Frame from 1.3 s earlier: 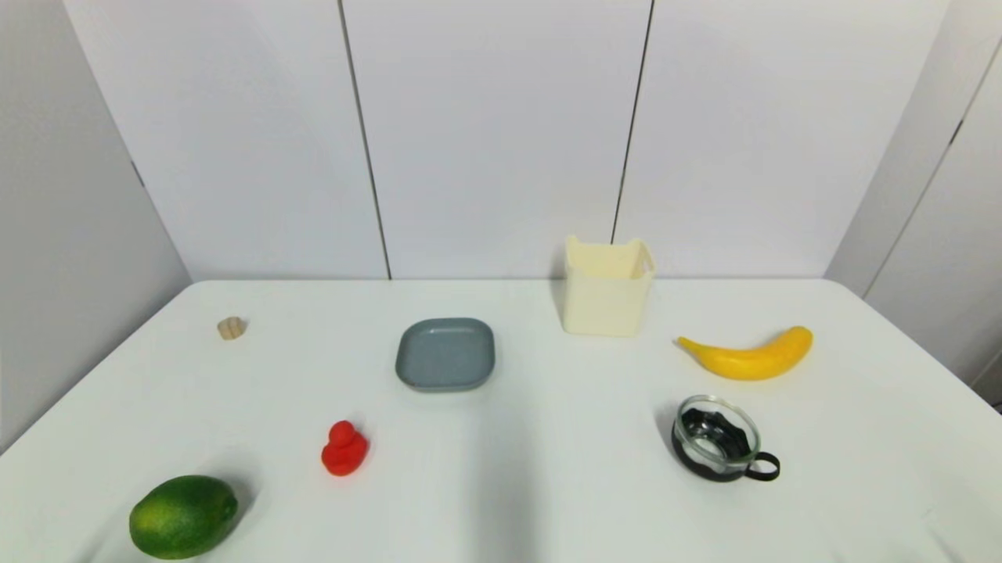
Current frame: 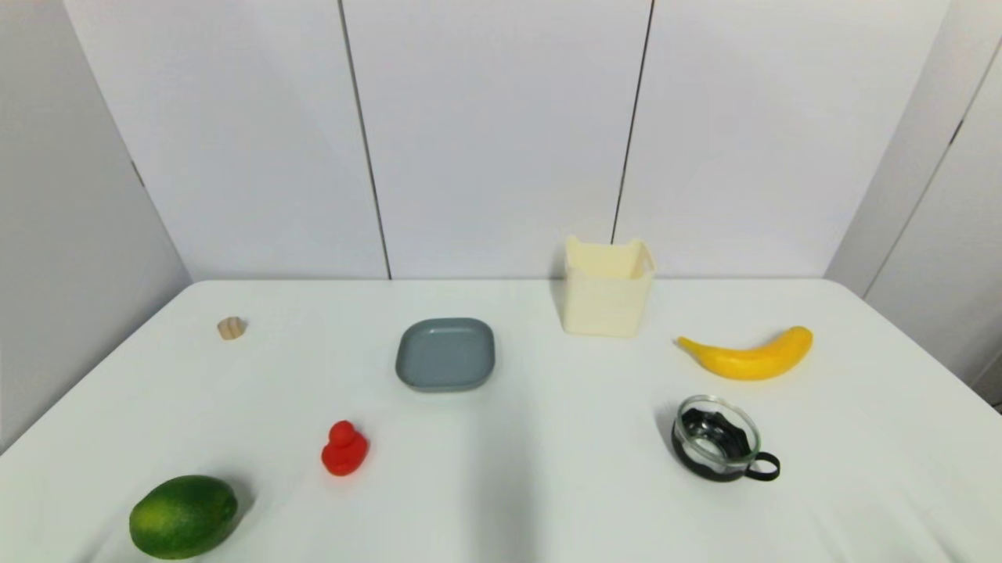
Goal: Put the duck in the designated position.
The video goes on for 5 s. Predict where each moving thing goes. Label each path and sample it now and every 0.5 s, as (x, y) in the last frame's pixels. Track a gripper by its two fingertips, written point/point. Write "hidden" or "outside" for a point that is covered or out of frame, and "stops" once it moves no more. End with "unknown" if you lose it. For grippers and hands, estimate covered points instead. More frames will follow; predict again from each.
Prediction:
robot's left gripper: outside outside outside/(58, 462) outside/(9, 201) (196, 225)/(242, 317) (329, 351)/(316, 455) (330, 415)/(316, 513) (348, 404)/(352, 487) (345, 409)/(352, 489) (345, 409)/(352, 486) (351, 414)/(357, 475)

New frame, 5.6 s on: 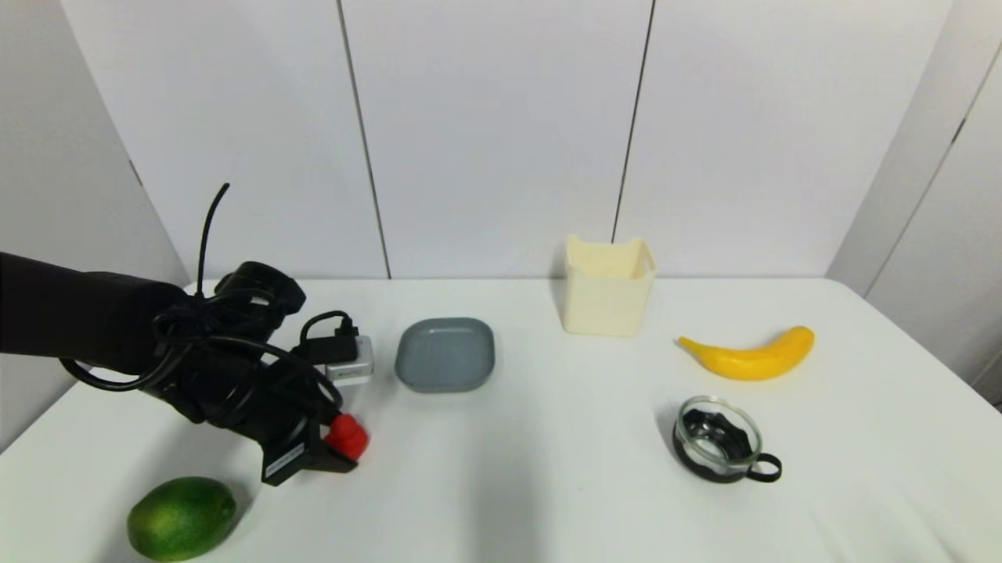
red rubber duck: (346, 438) (361, 346) (359, 316) (357, 346) (357, 359) stops
robot's left gripper: (351, 428)/(354, 461) (363, 339)/(371, 366) (364, 301)/(375, 323) (359, 344)/(369, 363) (359, 353)/(370, 372) (351, 336)/(373, 371) (304, 217)/(338, 266) (48, 15)/(128, 89) outside outside outside

